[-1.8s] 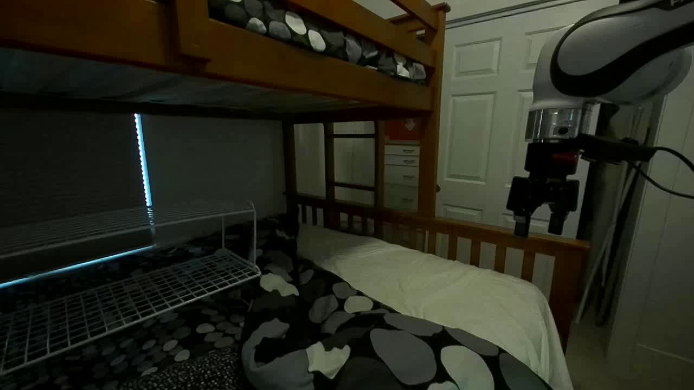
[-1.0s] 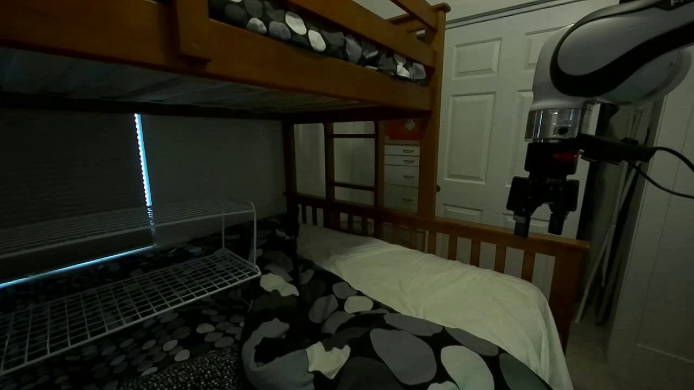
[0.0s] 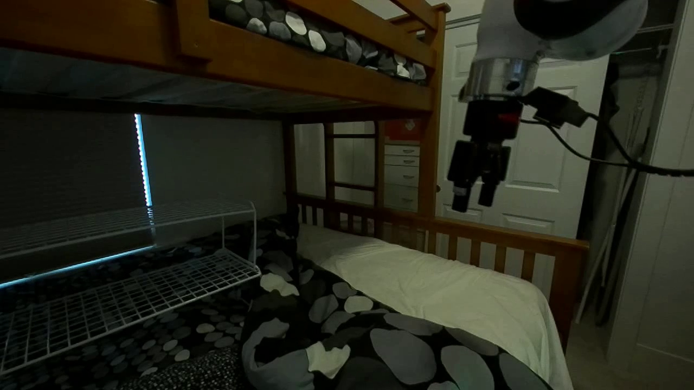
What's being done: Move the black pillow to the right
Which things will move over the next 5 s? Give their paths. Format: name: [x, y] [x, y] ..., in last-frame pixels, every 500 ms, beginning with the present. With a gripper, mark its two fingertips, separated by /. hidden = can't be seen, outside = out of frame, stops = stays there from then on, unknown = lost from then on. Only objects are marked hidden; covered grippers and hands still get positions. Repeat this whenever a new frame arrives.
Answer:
gripper: [487, 207]/[464, 213] [392, 181]/[371, 195] [372, 181]/[351, 196] [308, 211]/[294, 234] [202, 275]/[193, 314] [185, 282]/[176, 322] [182, 308]/[179, 347] [177, 345]/[179, 385] [155, 361]/outside [142, 388]/outside outside

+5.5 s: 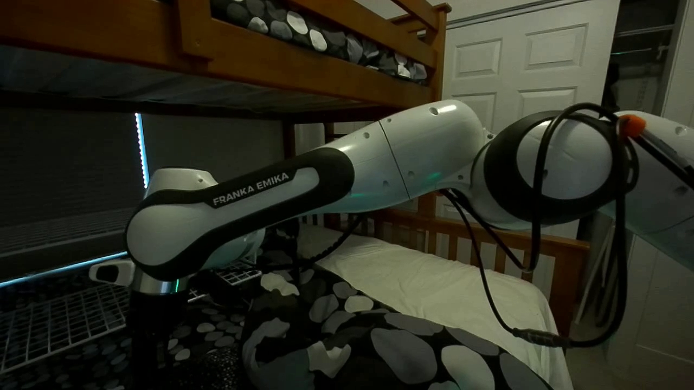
black dotted pillow: [186, 377] [154, 367] [148, 353] [160, 334] [170, 317] [177, 295] [193, 275] [225, 253] [403, 245] [420, 254] [409, 266]
gripper: outside [129, 340]/[130, 341] [131, 306]/[131, 307] [156, 254]/[156, 255] [144, 236]/[144, 237] [186, 182]/[185, 183] [230, 153]/[230, 154] [272, 104]/[272, 105] [326, 79]/[325, 80] [337, 103]/[336, 104] [352, 135]/[352, 136]

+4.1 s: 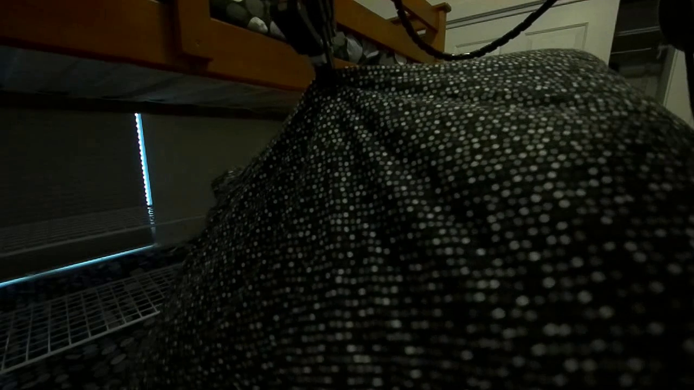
black dotted pillow: [428, 244] [418, 256] [408, 268] [379, 276] [396, 292] [450, 295] [476, 274] [481, 270] [482, 268] [481, 264] [480, 259]
gripper: [330, 81]/[330, 82] [339, 108]/[338, 109] [353, 134]/[352, 135] [352, 135]/[352, 136] [387, 172]/[386, 173] [427, 190]/[426, 191] [454, 182]/[453, 182] [454, 182]/[453, 183] [463, 194]/[463, 195] [471, 184]/[471, 185] [466, 199]/[465, 199]

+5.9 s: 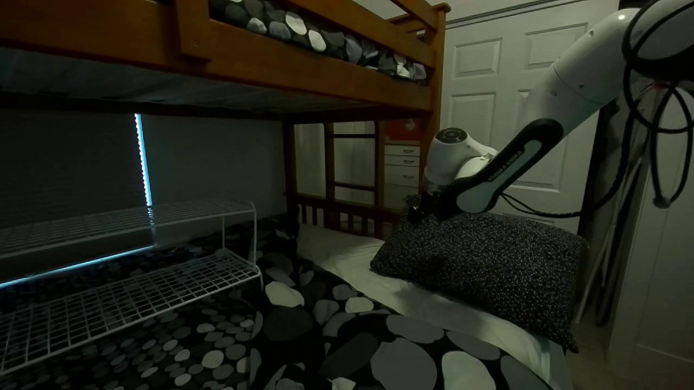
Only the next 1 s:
gripper: [438, 217]/[417, 227] [425, 229]/[404, 238] [461, 214]/[443, 221]

